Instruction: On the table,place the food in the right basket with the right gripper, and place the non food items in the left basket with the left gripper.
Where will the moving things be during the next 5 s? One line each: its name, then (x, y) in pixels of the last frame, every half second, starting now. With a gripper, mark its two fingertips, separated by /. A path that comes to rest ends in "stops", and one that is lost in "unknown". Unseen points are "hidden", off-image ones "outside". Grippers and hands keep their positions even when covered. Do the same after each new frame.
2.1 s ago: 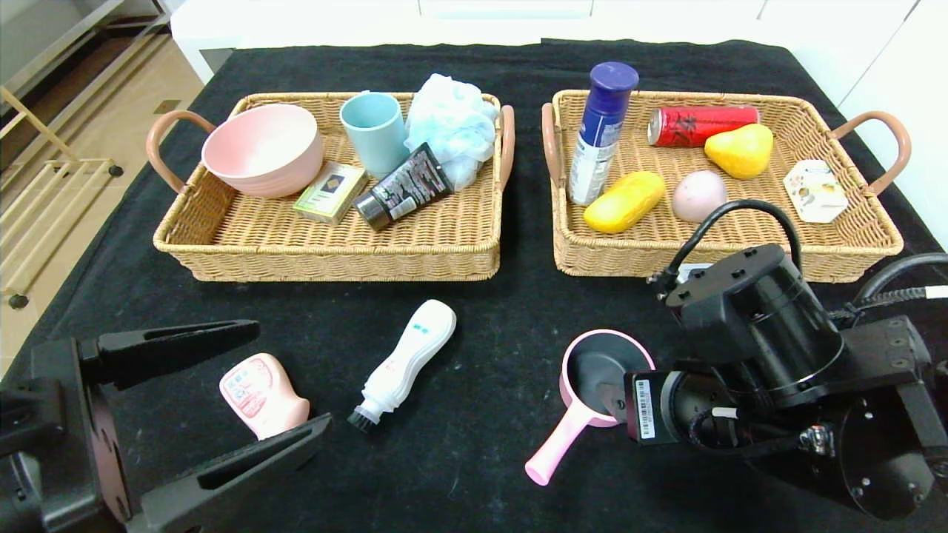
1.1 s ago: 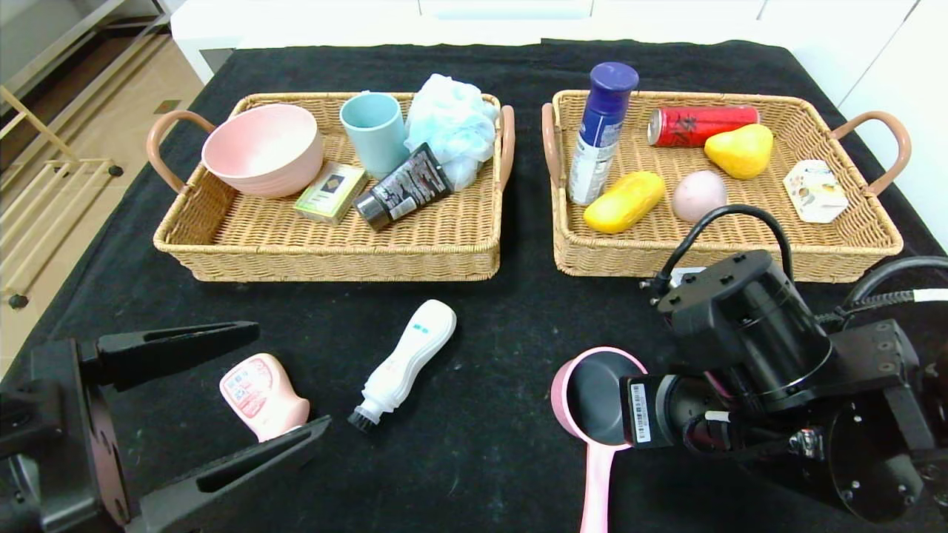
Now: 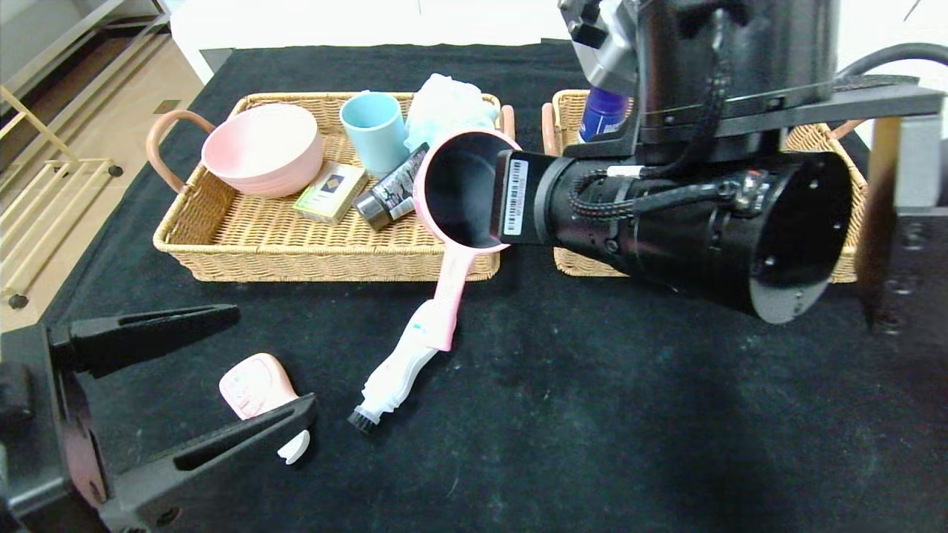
small pink saucepan: (464, 221) (434, 205) (427, 203) (430, 210) (432, 218) (440, 209) stops
robot's left gripper: (235, 314)/(301, 405) (215, 301)/(279, 399) (219, 308)/(283, 407) (226, 313)/(290, 412) (231, 317)/(293, 417) (232, 318)/(295, 419) (235, 321)/(297, 421) (247, 324)/(312, 418) (258, 331)/(327, 416) (265, 344)/(339, 424) (256, 315)/(339, 388)
robot's right gripper: (512, 191)/(520, 192) (469, 173)/(477, 174) (466, 180)/(474, 181) (467, 192)/(474, 193) (466, 197)/(482, 199) (441, 196)/(501, 203) (446, 215)/(527, 217) (514, 319)/(600, 288) (610, 473)/(664, 370) outside/(753, 416) (792, 486)/(816, 373)

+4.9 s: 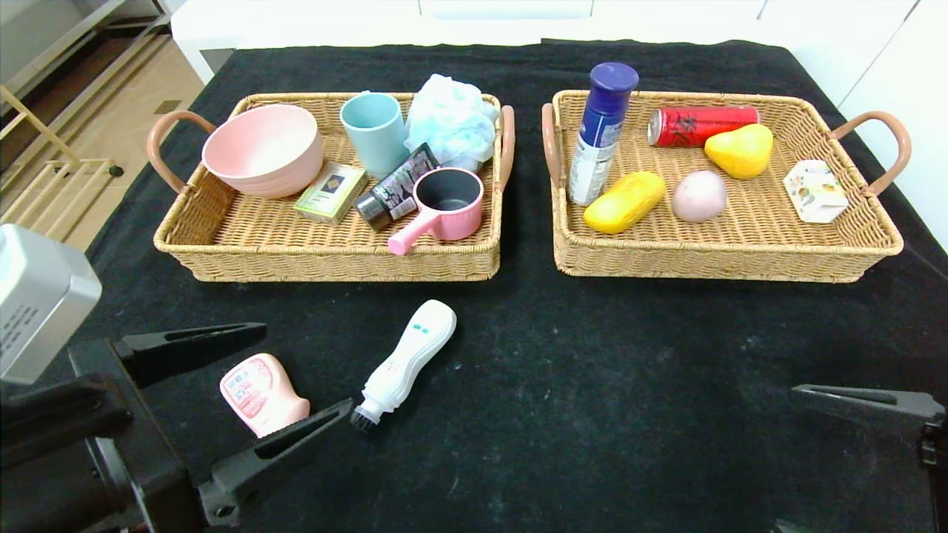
robot's left gripper: (263, 330)/(342, 408) (218, 307)/(305, 371) (167, 289)/(256, 351) (172, 342)/(268, 372) (179, 396)/(283, 367) (195, 413)/(294, 376) (206, 427)/(303, 391) (221, 427)/(314, 390) (222, 434)/(314, 397) (242, 427)/(296, 405) (247, 426)/(292, 408)
robot's right gripper: (783, 516)/(800, 392) (809, 432)/(845, 340) (819, 422)/(859, 333) (826, 423)/(865, 332) (824, 426)/(863, 335) (817, 429)/(856, 338) (812, 432)/(850, 342) (810, 434)/(848, 344) (809, 437)/(846, 346) stops

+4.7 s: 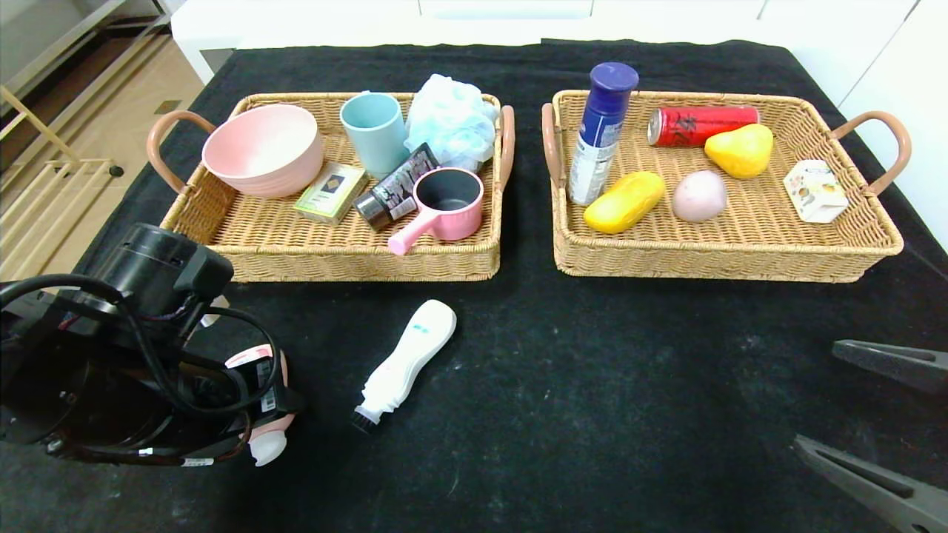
pink bottle with white cap: (261, 401) (261, 401) (248, 385) (253, 336) (270, 267) (288, 199) (301, 207) (314, 221) (327, 235) hidden hidden
robot's left gripper: (247, 426)/(292, 408) (248, 427)/(293, 410) (238, 417)/(284, 401) (223, 343)/(271, 328) (252, 267)/(297, 254) (275, 218)/(315, 206) (297, 201)/(335, 189) (296, 202)/(347, 187) (292, 204)/(361, 185) (329, 235)/(414, 236) (344, 316)/(430, 347)
robot's right gripper: (804, 439)/(841, 349) (803, 440)/(840, 351) (801, 442)/(838, 353) (799, 447)/(835, 356) (799, 447)/(835, 356) (793, 443)/(830, 355) (793, 443)/(830, 355) (793, 443)/(830, 355) (793, 444)/(829, 356) (791, 448)/(827, 359) (788, 451)/(824, 362)

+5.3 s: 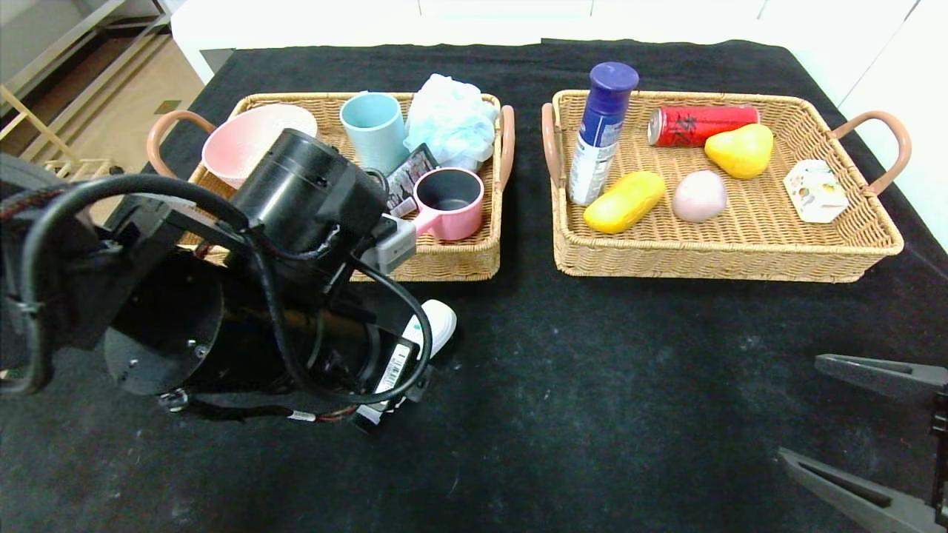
white bottle with black brush tip: (404, 364) (404, 364) (404, 364) (404, 364) (402, 363) (396, 364) (368, 349) (312, 295) (297, 225) (313, 156) (322, 153)
robot's left gripper: (347, 340)/(430, 376) (364, 347)/(443, 380) (365, 339)/(442, 367) (385, 350)/(424, 364) (392, 355)/(417, 364) (389, 361)/(414, 370) (362, 343)/(390, 352) (299, 294)/(329, 298) (275, 220)/(305, 221) (301, 158)/(328, 156) (308, 153)/(332, 150)
robot's right gripper: (787, 452)/(823, 363) (787, 454)/(822, 365) (786, 456)/(821, 366) (786, 456)/(821, 366) (786, 456)/(821, 367) (781, 462)/(815, 371) stops

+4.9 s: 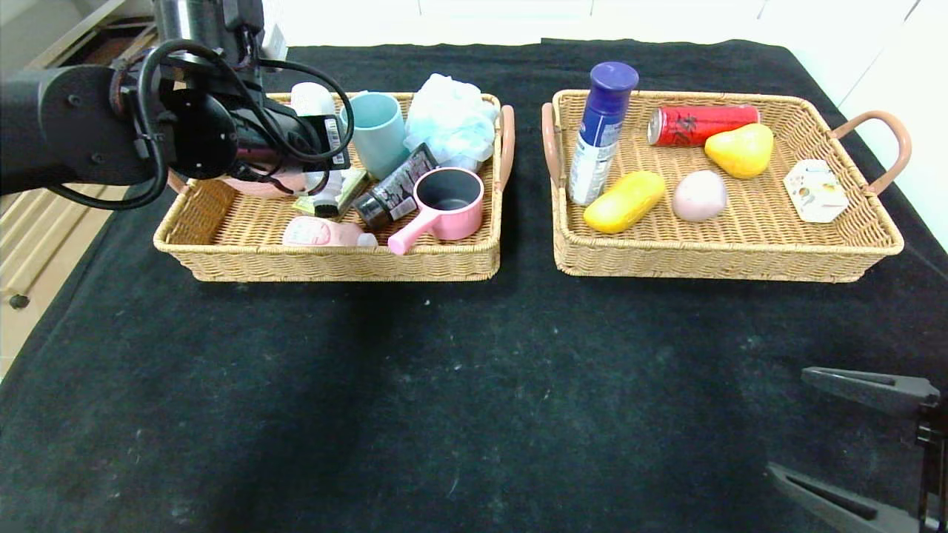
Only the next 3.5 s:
white bottle with black brush tip: (320, 150) (334, 179) stops
robot's left gripper: (307, 151)/(332, 148) (297, 160)/(350, 155) (279, 180)/(350, 176) (237, 258)/(330, 265) (82, 348)/(192, 376) outside outside outside
robot's right gripper: (776, 465)/(810, 375) (773, 465)/(807, 376) (777, 461)/(811, 372) (793, 425)/(833, 342) (844, 404)/(894, 328) outside outside outside

